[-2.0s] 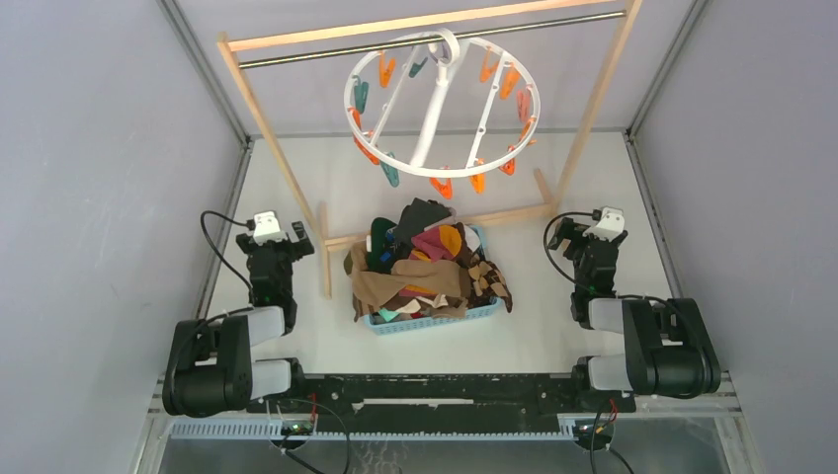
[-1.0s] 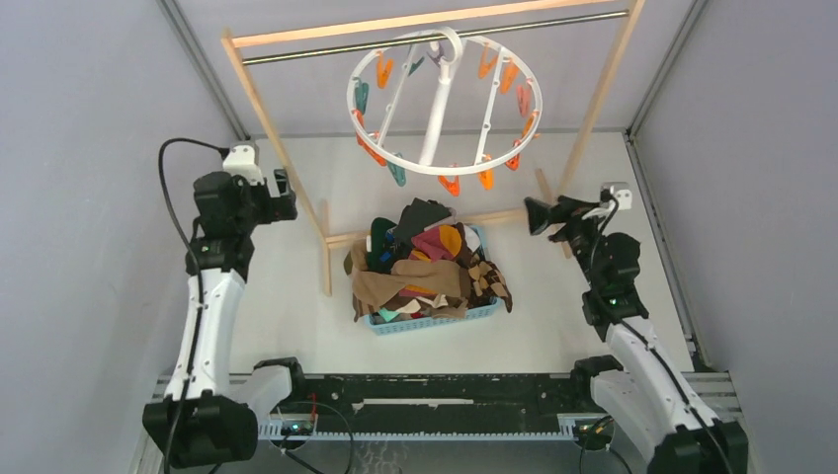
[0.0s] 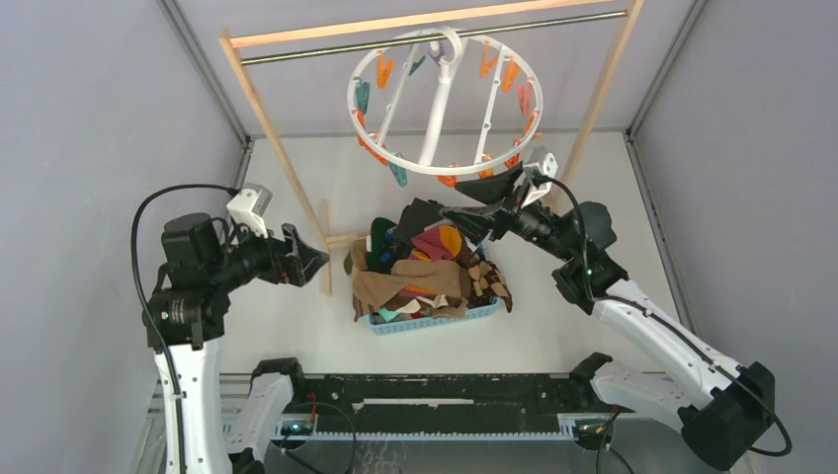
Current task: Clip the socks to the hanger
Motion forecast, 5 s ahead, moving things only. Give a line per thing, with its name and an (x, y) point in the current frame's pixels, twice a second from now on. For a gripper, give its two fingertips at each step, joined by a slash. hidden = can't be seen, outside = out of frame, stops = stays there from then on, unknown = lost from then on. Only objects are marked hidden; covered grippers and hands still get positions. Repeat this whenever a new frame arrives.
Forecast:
white round clip hanger: (445, 106) (444, 106) (434, 107) (435, 107) (433, 107) (433, 107) (437, 106) (435, 108) (422, 111) (416, 109) (414, 107)
dark orange clip: (448, 182) (446, 183) (430, 186) (424, 186) (416, 186) (411, 183) (410, 180) (398, 180) (374, 176) (368, 181) (366, 180)
light orange clip: (486, 173) (482, 166) (464, 168) (458, 173) (450, 173) (446, 173) (448, 177) (433, 175) (411, 170) (399, 172) (399, 171)
robot's left gripper: (294, 246)/(326, 254) (305, 242)/(335, 257) (308, 241)/(337, 257) (308, 240)/(336, 256) (307, 239)/(336, 255) (305, 236)/(335, 252) (303, 237)/(333, 253) (300, 217)/(332, 230) (330, 179)/(355, 188) (349, 172)/(368, 178) (355, 172)/(369, 177)
robot's right gripper: (442, 207)/(456, 183) (445, 193)/(460, 171) (435, 194)/(444, 178) (430, 202)/(440, 190) (413, 209)/(436, 186) (399, 194)/(423, 177) (400, 184)/(405, 181) (391, 184)/(395, 180) (359, 185)/(364, 180) (354, 187)/(358, 182) (352, 186)/(357, 182)

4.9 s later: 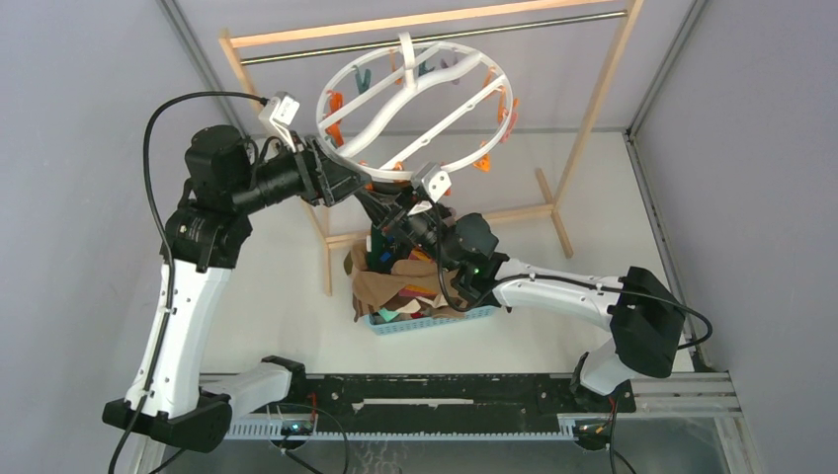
white round clip hanger: (414, 107) (412, 109) (414, 107) (406, 109) (402, 110) (400, 111) stops
dark orange clip: (367, 181) (361, 178) (361, 186) (357, 190) (354, 192) (352, 193) stops
light orange clip: (399, 172) (394, 170) (386, 173) (384, 185) stops
purple and maroon striped sock: (436, 245) (436, 245) (436, 245) (436, 245) (434, 245) (431, 245) (439, 246) (476, 238) (439, 256) (437, 271) (455, 284)
tan ribbed sock: (411, 280) (411, 280) (411, 280) (411, 280) (411, 280) (411, 280) (411, 281) (415, 324) (418, 351) stops
robot's left gripper: (355, 172)/(369, 177) (358, 173)/(368, 177) (358, 171)/(358, 171) (354, 175)/(354, 175) (350, 175)/(350, 175) (350, 177)/(350, 177) stops
robot's right gripper: (353, 187)/(357, 182) (349, 186)/(353, 181) (339, 213)/(371, 181) (424, 219)/(458, 202) (446, 246)/(468, 241) (445, 241)/(445, 241) (456, 223)/(456, 223) (499, 201)/(499, 201) (428, 218)/(428, 218) (472, 214)/(472, 214) (475, 237)/(501, 223)

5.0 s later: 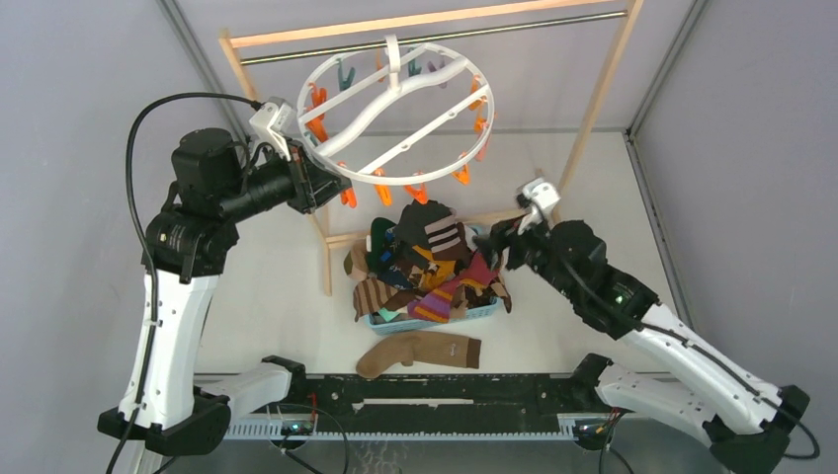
dark orange clip: (348, 196) (348, 198) (347, 199) (346, 199) (345, 199) (347, 200) (354, 200) (362, 197) stops
light orange clip: (382, 191) (383, 193) (383, 194) (382, 194) (381, 194) (382, 191) (389, 191) (396, 186) stops
purple and maroon striped sock: (456, 284) (463, 279) (469, 275) (469, 275) (466, 276) (436, 286) (410, 283) (402, 265) (396, 255) (395, 255) (420, 285)
robot's left gripper: (347, 181)/(347, 181) (347, 183)/(347, 183) (347, 184)/(347, 184) (347, 185)/(347, 185) (344, 183)/(345, 183) (346, 184)/(347, 184) (355, 185)/(355, 185) (365, 182)/(365, 182) stops
robot's right gripper: (473, 239)/(499, 224) (408, 328)/(407, 301) (405, 323)/(399, 304) (414, 315)/(412, 307) (414, 303)/(414, 303) (394, 284)/(394, 284) (386, 258)/(386, 258) (388, 220)/(388, 220) (391, 214)/(391, 214) (387, 213)/(387, 213) (430, 246)/(430, 246)

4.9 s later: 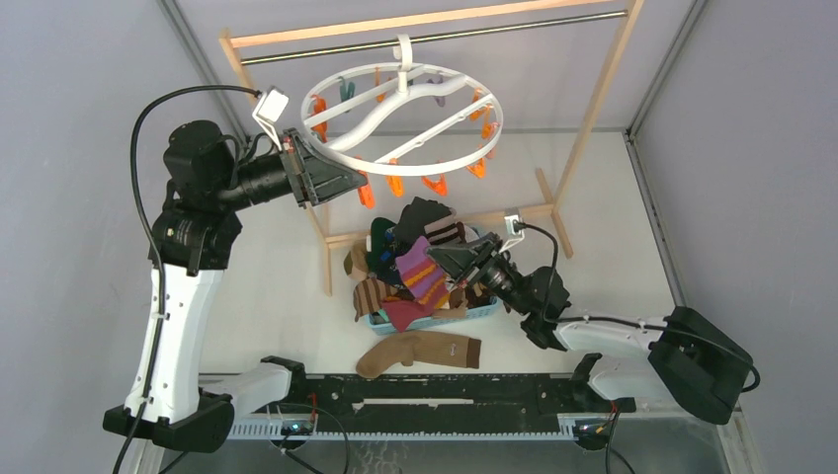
purple and maroon striped sock: (419, 284) (430, 292) (428, 325) (424, 338) (424, 339) (424, 339) (424, 341) (427, 305) (401, 276) (382, 259) (373, 254)
robot's right gripper: (427, 245)/(427, 245) (448, 255)/(454, 255) (445, 260)/(450, 260) (447, 276)/(455, 273) (448, 301)/(458, 299) (445, 302)/(450, 302) (440, 309)/(440, 309) (434, 277)/(434, 277) (400, 241)/(400, 241) (379, 230)/(379, 230) (375, 218)/(375, 218)

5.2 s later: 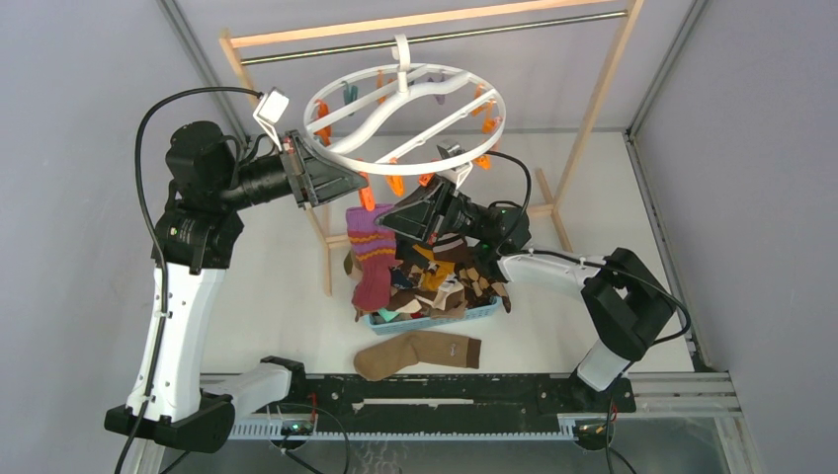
dark orange clip: (367, 196) (367, 196) (366, 196) (364, 195) (364, 187) (362, 185) (363, 184) (361, 180) (357, 177) (354, 178) (349, 178)
light orange clip: (395, 182) (395, 181) (395, 180) (394, 180) (398, 175) (397, 175) (409, 179) (414, 180) (413, 179) (409, 179) (399, 178)
purple and maroon striped sock: (372, 254) (371, 248) (370, 244) (369, 240) (372, 238) (372, 239) (362, 234) (356, 232) stops
robot's left gripper: (365, 180)/(365, 180) (364, 180)/(365, 180) (365, 180)/(365, 180) (364, 179)/(365, 180) (350, 176)/(363, 191) (353, 205)/(362, 212) (360, 206)/(360, 206) (352, 200)/(352, 200) (349, 202)/(349, 202) stops
robot's right gripper: (374, 217)/(374, 217) (374, 212)/(374, 212) (373, 205)/(373, 205) (372, 203)/(372, 203) (372, 199)/(372, 199) (372, 200)/(371, 199) (381, 206)/(376, 197) (398, 211)/(406, 194) (400, 209)/(418, 192) (400, 202)/(419, 185) (394, 193)/(409, 182)

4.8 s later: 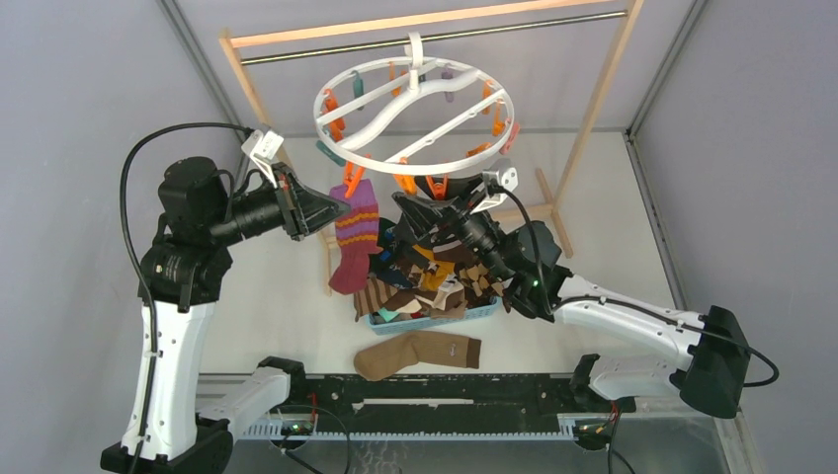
white round clip hanger: (414, 114) (417, 115) (411, 113) (411, 113) (412, 114) (412, 113) (411, 113) (411, 113) (420, 111) (407, 118) (396, 119)
dark orange clip: (352, 178) (343, 178) (340, 178) (338, 177) (338, 177) (339, 178) (339, 178) (340, 178) (354, 172) (342, 172) (329, 174)
light orange clip: (406, 179) (387, 176) (387, 178) (386, 179) (385, 179) (391, 179) (393, 175) (393, 174) (391, 175) (376, 177) (364, 179)
purple and maroon striped sock: (355, 234) (355, 237) (353, 240) (352, 239) (351, 240) (351, 242) (351, 241) (350, 241) (370, 223) (363, 227) (353, 223)
robot's left gripper: (348, 206)/(348, 206) (347, 206)/(347, 206) (343, 207)/(343, 207) (343, 208)/(343, 208) (341, 206)/(341, 206) (342, 208)/(342, 208) (342, 208)/(342, 208) (339, 207)/(339, 207) (309, 190)/(333, 199) (333, 194)/(351, 207) (352, 175)/(368, 184)
robot's right gripper: (394, 194)/(414, 178) (397, 187)/(404, 182) (402, 217)/(424, 202) (396, 227)/(420, 211) (371, 198)/(401, 180) (375, 190)/(402, 176) (387, 178)/(410, 165) (388, 179)/(395, 174) (385, 185)/(390, 181) (372, 191)/(377, 187) (358, 193)/(363, 189)

